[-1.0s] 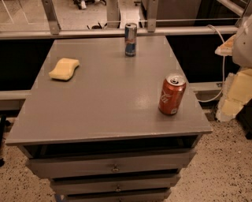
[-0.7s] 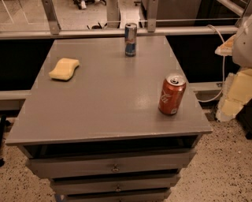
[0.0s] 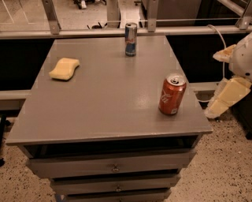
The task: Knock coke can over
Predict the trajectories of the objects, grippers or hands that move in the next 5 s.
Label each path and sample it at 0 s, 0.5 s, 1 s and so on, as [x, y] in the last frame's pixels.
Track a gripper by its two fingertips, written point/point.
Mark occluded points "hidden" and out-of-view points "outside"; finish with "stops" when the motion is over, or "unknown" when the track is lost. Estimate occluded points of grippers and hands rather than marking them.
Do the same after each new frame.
red coke can: [172, 95] [172, 95] [172, 95] [159, 97] [146, 99] [132, 101] [115, 100] [113, 95] [109, 93] [108, 92] [111, 84]
robot gripper: [214, 56]/[207, 115] [202, 65]/[193, 117] [189, 75]/[179, 118] [172, 74]/[162, 118] [155, 73]/[146, 118] [138, 72]/[131, 117] [124, 69]/[119, 116] [117, 73]/[117, 121] [112, 74]/[116, 123] [112, 75]/[117, 123] [116, 71]/[121, 120]

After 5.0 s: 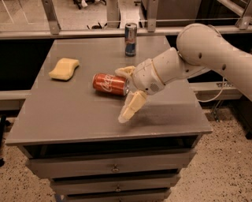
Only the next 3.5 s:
red coke can: [111, 84] [113, 83] [115, 78] stops
robot gripper: [116, 71]/[121, 120] [117, 70]/[122, 118] [120, 66]/[124, 113] [122, 64]/[125, 111] [124, 62]/[126, 109] [127, 60]/[128, 107] [130, 60]/[131, 105] [150, 51]/[149, 93]

